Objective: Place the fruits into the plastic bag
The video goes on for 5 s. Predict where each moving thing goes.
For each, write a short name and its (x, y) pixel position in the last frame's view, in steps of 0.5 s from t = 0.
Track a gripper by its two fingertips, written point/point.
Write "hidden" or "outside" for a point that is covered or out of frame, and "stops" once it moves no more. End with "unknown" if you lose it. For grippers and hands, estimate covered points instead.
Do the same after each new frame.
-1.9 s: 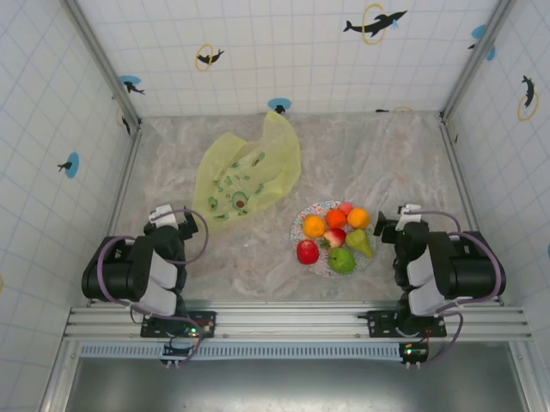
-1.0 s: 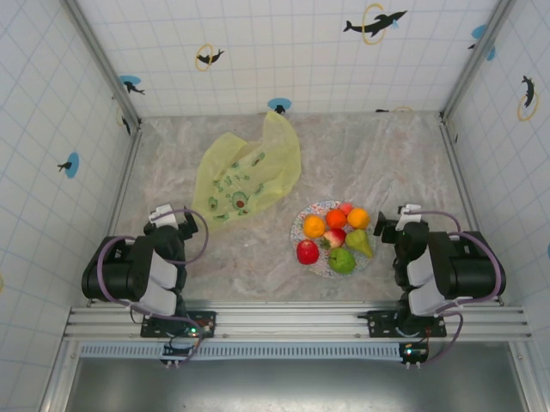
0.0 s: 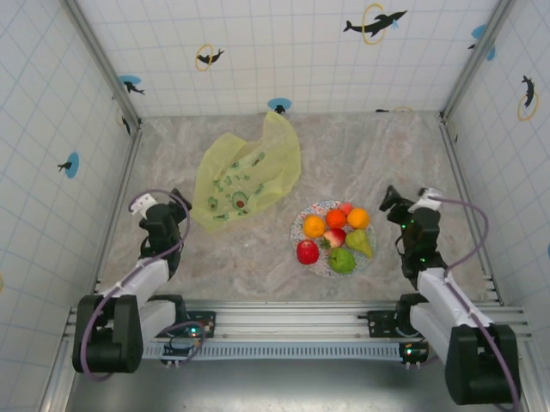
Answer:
yellow-green plastic bag: (247, 175) (247, 175) (238, 154) (229, 134) (235, 149) (236, 150) (239, 153) (242, 156) (235, 178) (234, 192) (239, 194)
robot's left gripper: (153, 209)/(175, 191) (191, 194)/(202, 187) (197, 142)/(197, 142) (195, 117)/(195, 117) (205, 126)/(205, 126) (209, 124)/(209, 124) (212, 127)/(212, 127) (212, 127)/(212, 127) (185, 123)/(205, 119) (138, 154)/(170, 142) (217, 200)/(240, 194)
robot's right gripper: (391, 186)/(418, 198) (337, 193)/(366, 192) (335, 180)/(366, 176) (313, 147)/(343, 130) (311, 153)/(328, 135) (302, 151)/(313, 132) (296, 150)/(305, 129) (289, 142)/(291, 134) (267, 161)/(267, 161) (263, 178)/(263, 178) (266, 183)/(266, 183)

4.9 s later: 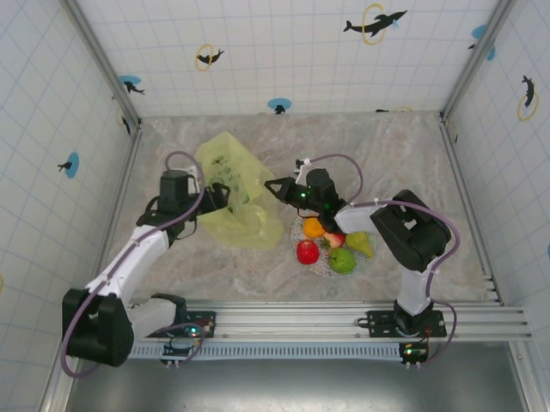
yellow-green plastic bag: (238, 194) (242, 195) (244, 195) (247, 187) (250, 189) (256, 193) (253, 198) stops
robot's left gripper: (205, 197)/(228, 190) (230, 200)/(245, 195) (248, 186)/(248, 186) (224, 152)/(224, 152) (233, 170)/(233, 170) (233, 181)/(233, 181) stops
robot's right gripper: (266, 183)/(266, 183) (267, 185)/(267, 185) (273, 187)/(273, 187) (295, 192)/(295, 192) (290, 201)/(310, 188) (302, 179)/(320, 173) (298, 185)/(316, 183) (311, 222)/(332, 218) (303, 254)/(326, 245) (298, 254)/(319, 245) (300, 254)/(315, 247)

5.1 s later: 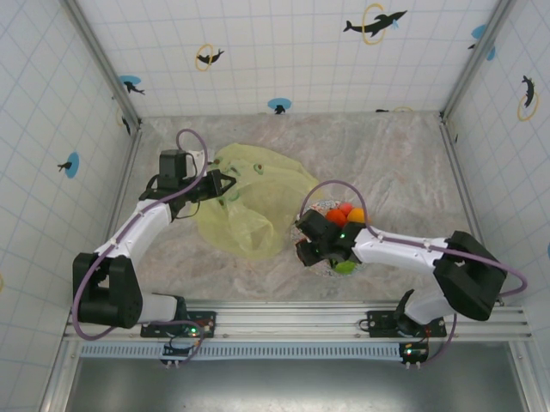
red apple: (307, 250) (297, 216) (269, 212) (263, 204) (253, 200) (240, 197) (229, 196) stops
robot's left gripper: (235, 181)/(235, 181) (237, 181)/(237, 181) (240, 181)/(240, 181) (245, 183)/(245, 183) (246, 184)/(246, 184) (245, 184)/(245, 184) (243, 184)/(243, 184) stops
robot's right gripper: (299, 253)/(314, 246) (289, 220)/(302, 213) (262, 217)/(274, 210) (256, 205)/(269, 201) (247, 194)/(261, 196) (238, 192)/(254, 196) (254, 193)/(273, 191) (289, 204)/(310, 194) (327, 247)/(353, 237) (328, 261)/(356, 250) (330, 265)/(352, 255)

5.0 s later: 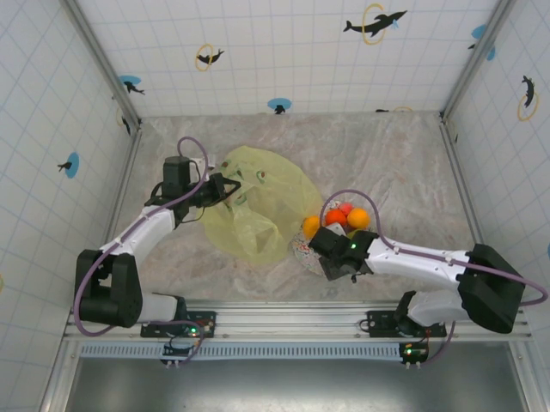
round green fruit: hidden hidden (289, 218) (274, 208) (262, 199) (255, 191) (251, 188) (248, 189) stops
robot's right gripper: (330, 265)/(352, 255) (320, 260)/(339, 249) (279, 225)/(296, 217) (258, 218)/(274, 213) (255, 197)/(272, 199) (249, 182)/(265, 189) (247, 178)/(265, 187) (252, 191)/(272, 195) (268, 208)/(288, 201) (295, 220)/(317, 208) (305, 234)/(326, 218)

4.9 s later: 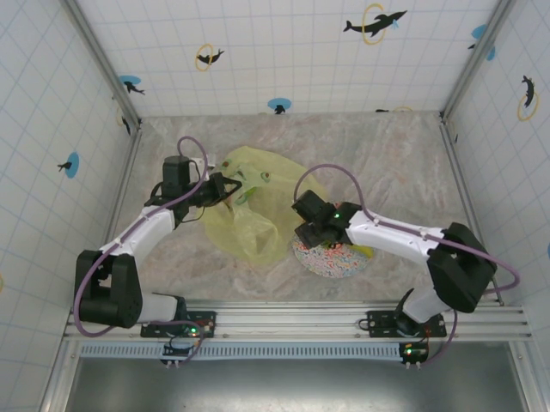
orange: hidden hidden hidden hidden (292, 223) (279, 214) (263, 210) (249, 210) (236, 218) (232, 222) (233, 221)
robot's right gripper: (305, 233)/(326, 218) (303, 235)/(322, 218) (304, 235)/(319, 221) (302, 235)/(317, 222) (291, 238)/(305, 225) (275, 224)/(288, 214) (257, 218)/(270, 210) (237, 220)/(249, 215) (232, 216)/(248, 213) (247, 214)/(264, 210) (270, 208)/(290, 198)

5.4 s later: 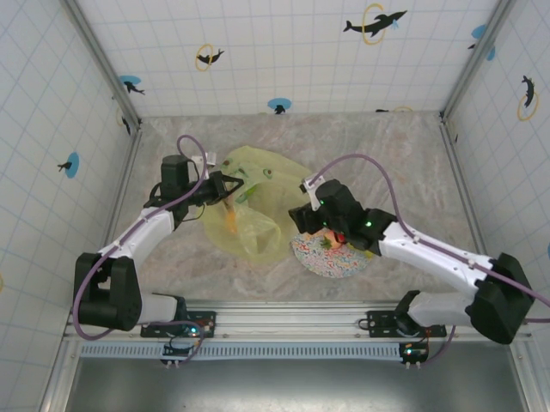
strawberry with green leaves: (333, 238) hidden hidden hidden hidden hidden (304, 216) (283, 210) (261, 202) (256, 195) (250, 197)
robot's right gripper: (291, 212)/(312, 200) (317, 237)/(340, 224) (323, 247)/(344, 232) (320, 251)/(340, 235) (316, 248)/(332, 235) (315, 244)/(327, 234) (301, 233)/(314, 223) (269, 219)/(281, 211) (249, 211)/(261, 207) (241, 202)/(255, 200) (240, 202)/(258, 200)

